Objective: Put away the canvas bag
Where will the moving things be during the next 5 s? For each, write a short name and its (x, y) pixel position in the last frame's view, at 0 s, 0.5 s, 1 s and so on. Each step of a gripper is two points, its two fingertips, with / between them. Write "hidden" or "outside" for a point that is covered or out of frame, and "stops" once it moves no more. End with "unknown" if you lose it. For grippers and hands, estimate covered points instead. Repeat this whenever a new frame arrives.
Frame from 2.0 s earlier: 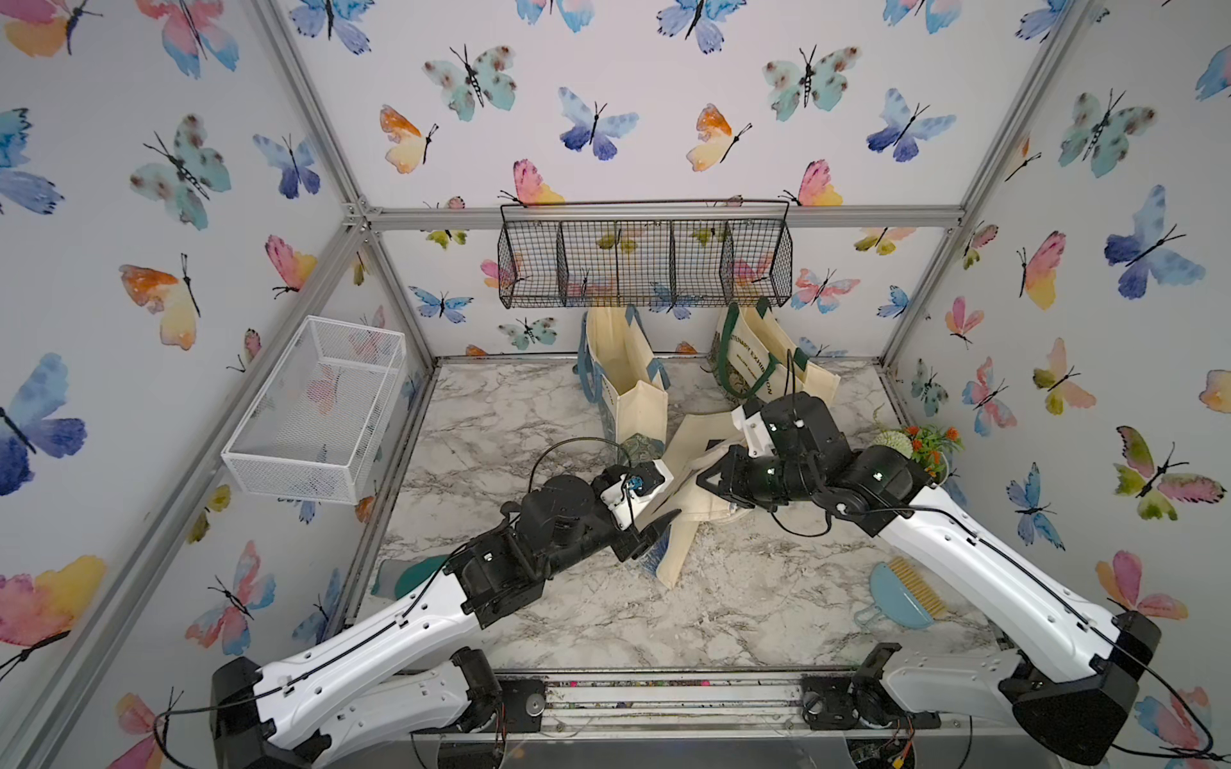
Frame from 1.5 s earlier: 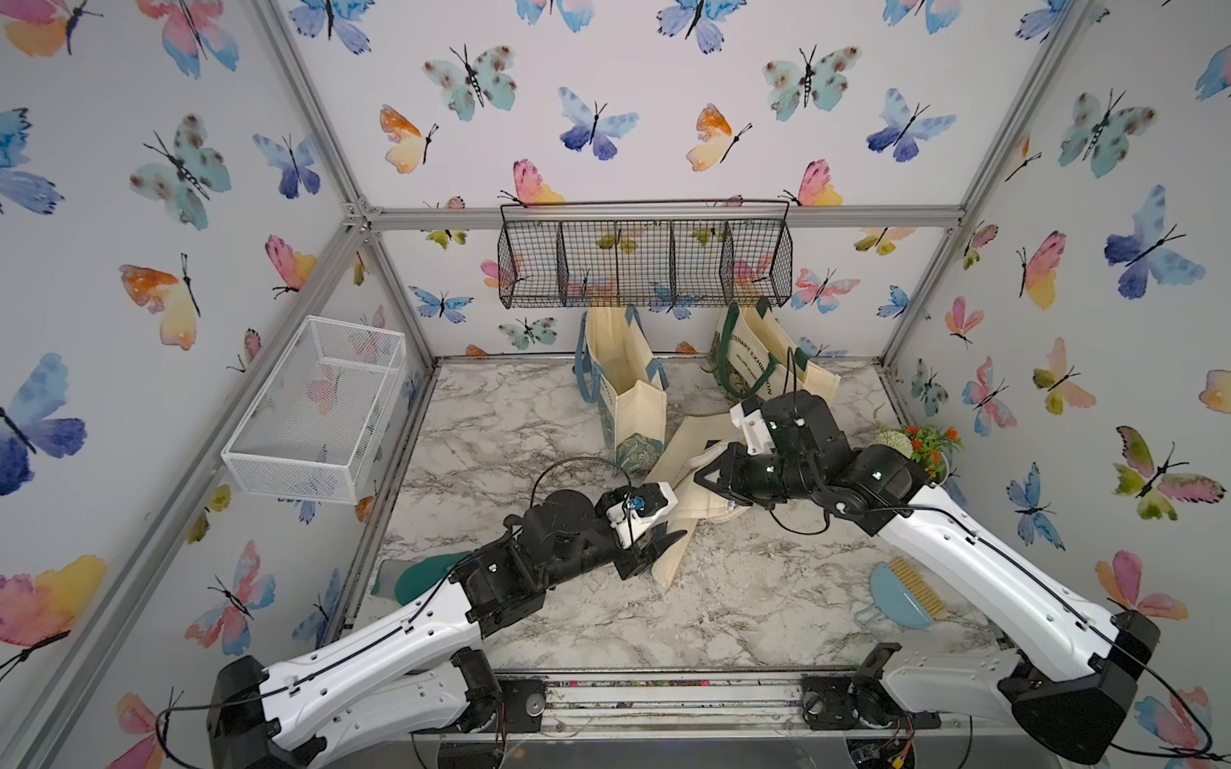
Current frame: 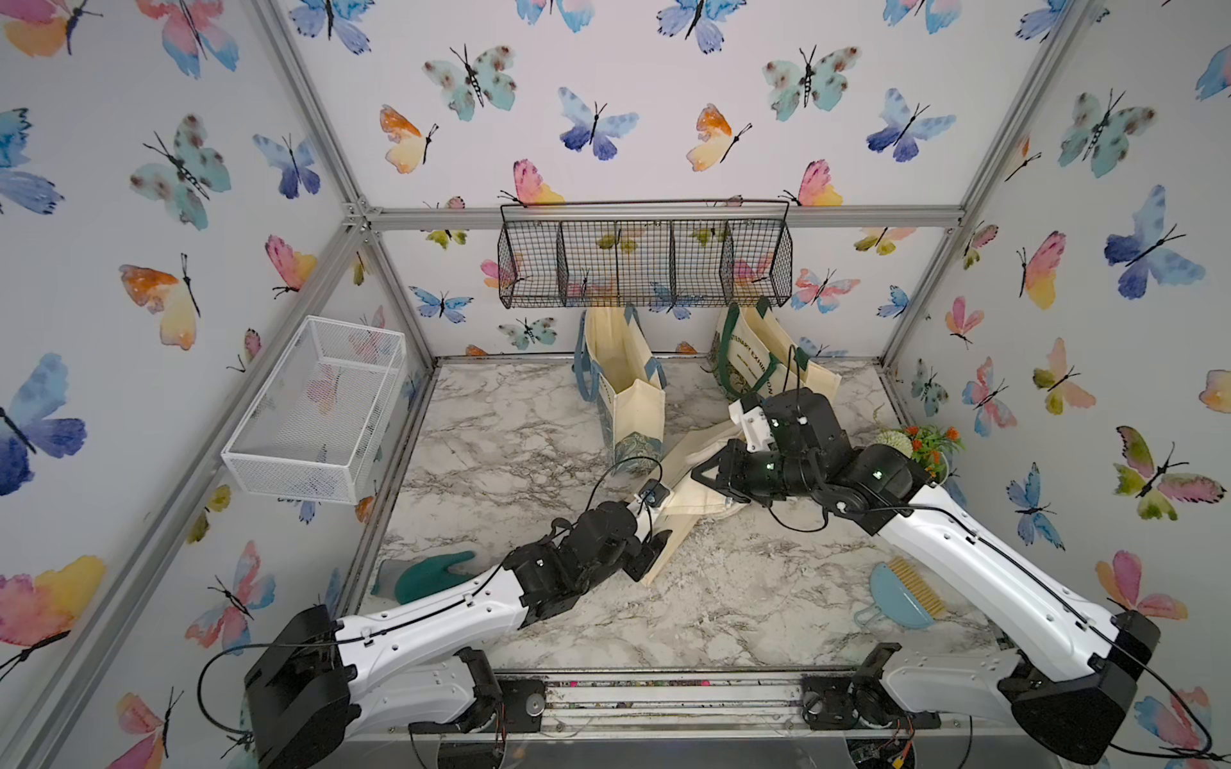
Starry Night canvas bag: (690, 492) (689, 492) (689, 494) (692, 494) (695, 497) (700, 507) (718, 545) (729, 567) (717, 539) (722, 559) (718, 590)
robot's left gripper: (646, 511)/(669, 532) (640, 520)/(665, 540) (640, 530)/(658, 544) (637, 533)/(660, 550) (632, 537)/(659, 557) (667, 576)/(669, 579) (691, 626)/(692, 629) (658, 624)/(661, 626) (667, 575)/(670, 576) (633, 595)/(636, 595) (610, 591)/(629, 585)
robot's right gripper: (692, 473)/(694, 474) (691, 472)/(694, 473) (688, 465)/(691, 466) (689, 458)/(692, 459) (689, 456)/(691, 458) (690, 455)/(692, 456) (670, 486)/(672, 487) (634, 510)/(636, 511) (624, 483)/(626, 485) (648, 514)/(650, 516) (661, 526)/(664, 527)

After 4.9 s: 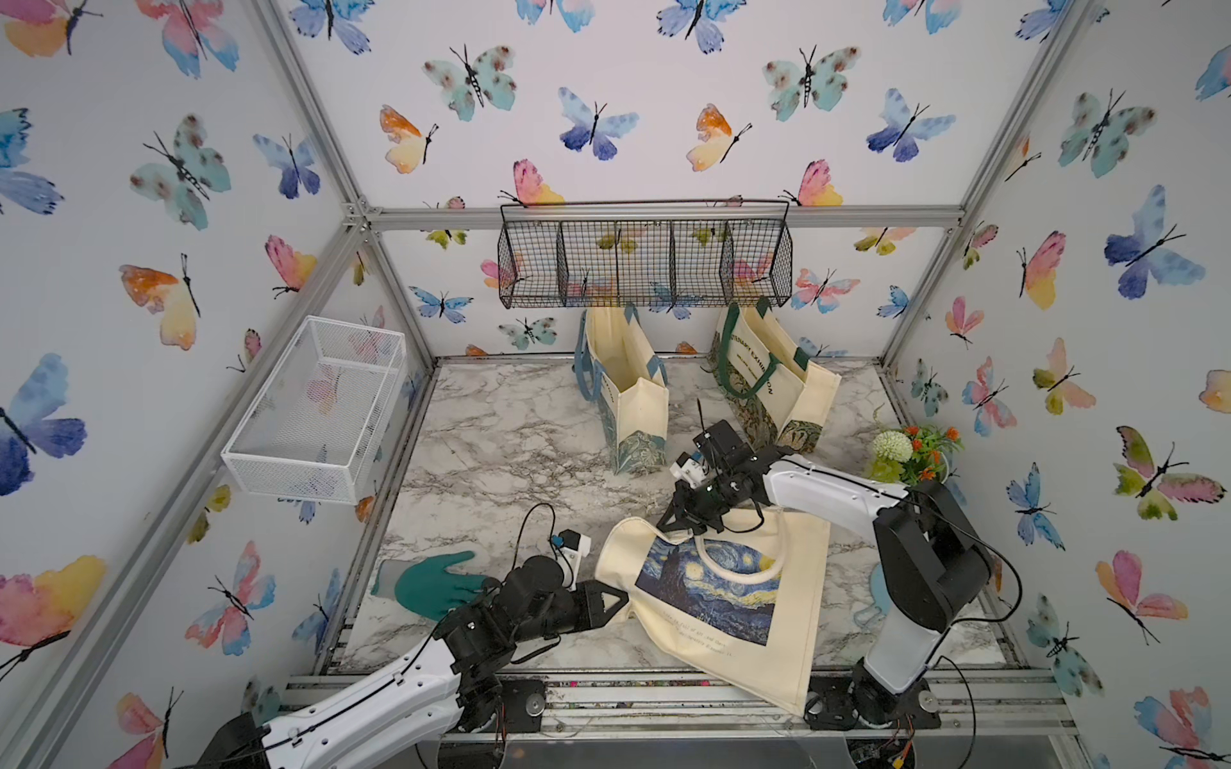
Starry Night canvas bag: (719, 594) (714, 573) (717, 567) (717, 565) (717, 564) (715, 563) stops
robot's left gripper: (618, 596)/(627, 594) (600, 578)/(625, 568) (598, 562)/(629, 559) (629, 549)/(653, 552) (655, 568)/(659, 569) (667, 573)/(669, 573) (677, 574)/(678, 574) (678, 577)/(679, 577) (676, 579)/(677, 579) (662, 568)/(668, 569) (624, 494)/(637, 493)
robot's right gripper: (656, 527)/(659, 528) (652, 499)/(655, 500) (646, 488)/(663, 493) (701, 455)/(713, 460) (739, 553)/(739, 553) (731, 571)/(731, 571) (713, 568)/(713, 568) (712, 524)/(712, 524) (722, 434)/(722, 434) (752, 465)/(753, 465) (748, 500)/(753, 502)

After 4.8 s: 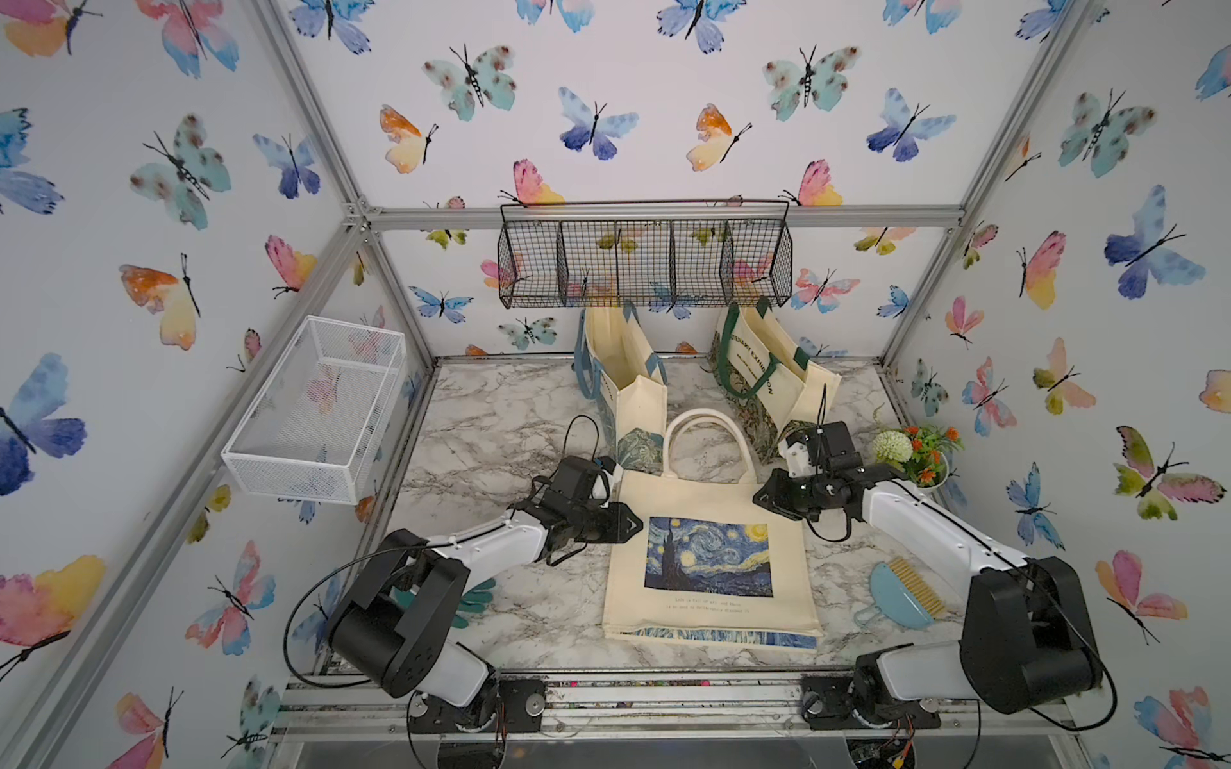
canvas bag with blue handles: (623, 384) (623, 384) (623, 384) (623, 384) (621, 384) (612, 384) (603, 383) (584, 383) (552, 386) (534, 389) (533, 390)
robot's left gripper: (630, 525)/(642, 524) (636, 442)/(648, 441) (579, 440)/(593, 436) (592, 436)/(609, 438) (606, 415)/(619, 419) (609, 408)/(625, 411) (605, 407)/(606, 407) (540, 406)/(541, 406) (479, 411)/(480, 410) (457, 419)/(485, 413) (488, 452)/(520, 446)
robot's right gripper: (753, 496)/(760, 499) (747, 515)/(751, 517) (748, 526)/(752, 527) (748, 535)/(751, 536) (746, 535)/(749, 536) (746, 537)/(748, 539) (746, 541)/(748, 542) (746, 541)/(748, 543) (746, 540)/(748, 542) (747, 539)/(750, 541) (758, 514)/(771, 519)

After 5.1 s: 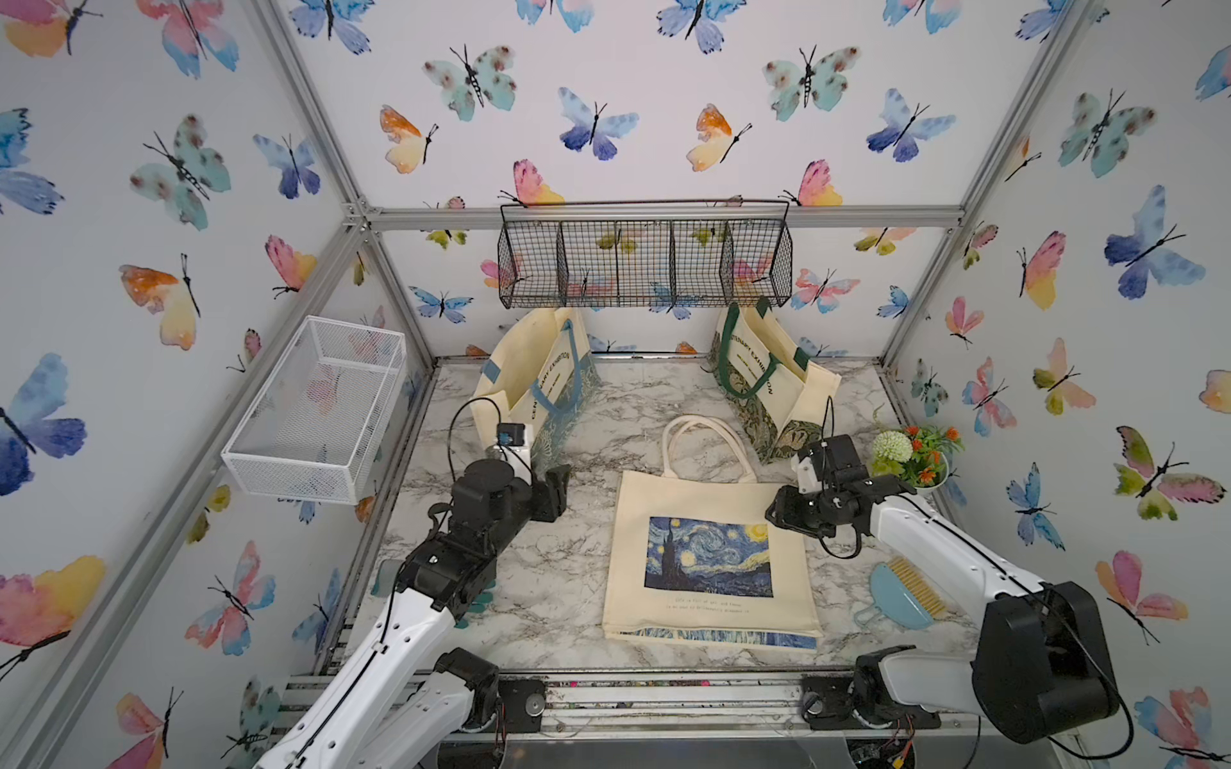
Starry Night canvas bag: (710, 556) (710, 556) (706, 554) (685, 542) (665, 528) stops
robot's left gripper: (537, 466)/(569, 468) (588, 522)/(616, 526) (589, 537)/(617, 538) (587, 533)/(616, 533) (567, 508)/(594, 504) (567, 502)/(595, 500) (623, 571)/(624, 572) (628, 593)/(628, 594) stops
robot's right gripper: (768, 511)/(786, 517) (773, 538)/(802, 548) (773, 549)/(800, 560) (749, 527)/(770, 539) (731, 503)/(750, 515) (742, 488)/(762, 498) (673, 559)/(673, 559) (650, 584)/(650, 584) (675, 587)/(675, 587) (684, 588)/(684, 588) (704, 592)/(704, 592)

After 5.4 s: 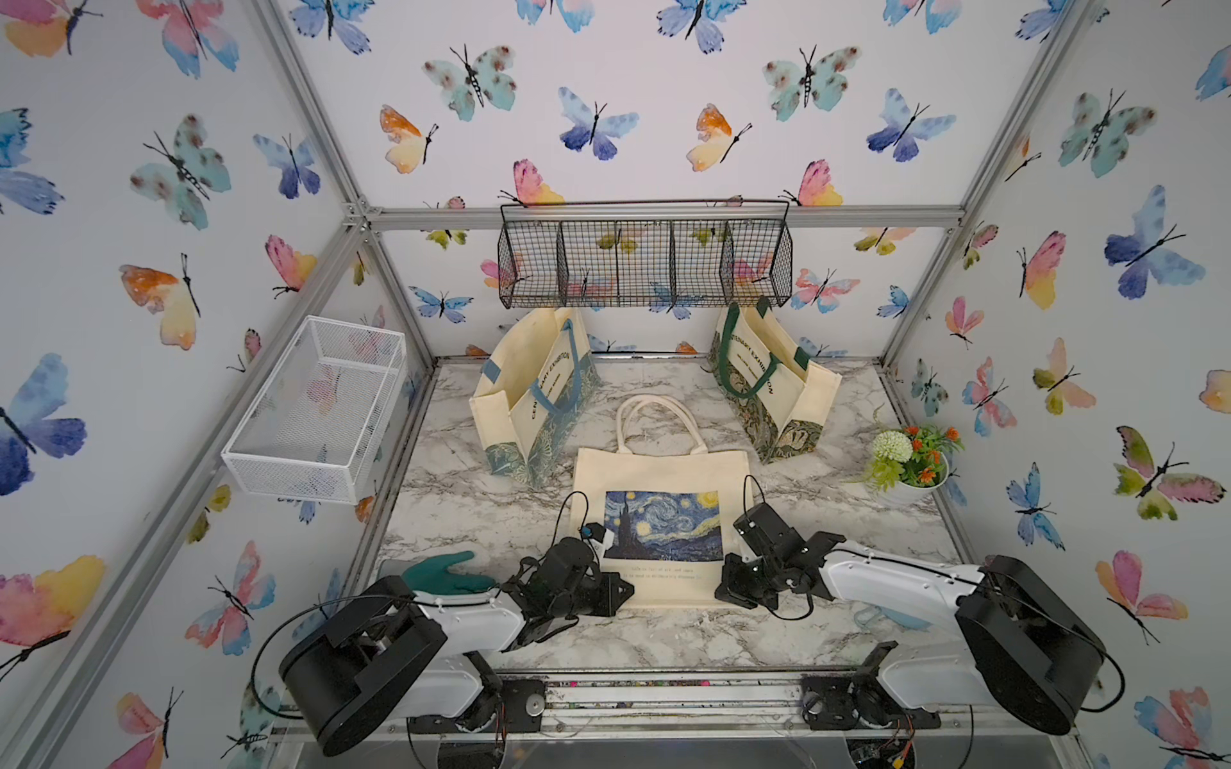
robot's left gripper: (629, 593)/(629, 593) (629, 593)/(629, 593) (629, 592)/(630, 592) (629, 593)/(630, 593) (629, 592)/(630, 592) (628, 588)/(628, 588) (617, 515)/(621, 515) (617, 498)/(618, 498) (607, 502)/(608, 501) (589, 500)/(590, 500) (553, 445)/(573, 443)
robot's right gripper: (718, 592)/(718, 592) (738, 592)/(738, 592) (749, 590)/(749, 590) (741, 538)/(741, 538) (723, 537)/(723, 537) (738, 503)/(738, 503) (734, 501)/(734, 501) (719, 477)/(719, 477) (732, 492)/(732, 492) (738, 497)/(738, 497) (744, 494)/(756, 501)

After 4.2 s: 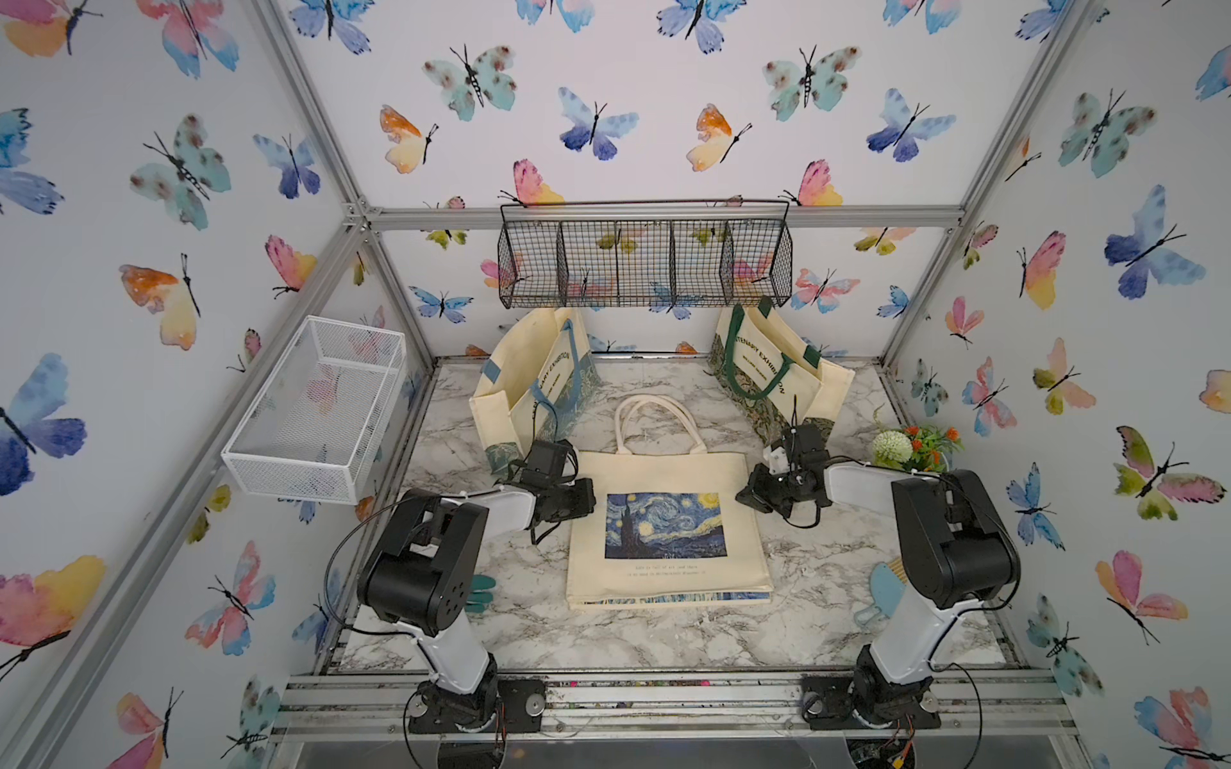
canvas bag with blue handles: (533, 390) (533, 390) (533, 390) (533, 390) (533, 390) (535, 390) (537, 390) (539, 390) (523, 394) (552, 408) (581, 415)
robot's left gripper: (592, 501)/(592, 501) (585, 475)/(595, 474) (522, 436)/(555, 427) (477, 419)/(520, 401) (486, 406)/(531, 397) (505, 412)/(539, 405) (508, 434)/(540, 426) (514, 423)/(515, 422) (501, 407)/(503, 407) (494, 397)/(497, 397) (538, 383)/(540, 384)
robot's right gripper: (739, 494)/(739, 494) (736, 503)/(739, 506) (744, 500)/(757, 507) (743, 516)/(755, 524) (741, 519)/(753, 528) (740, 522)/(752, 531) (739, 527)/(750, 536) (739, 530)/(750, 539) (739, 529)/(750, 538) (739, 530)/(750, 539) (749, 469)/(761, 476)

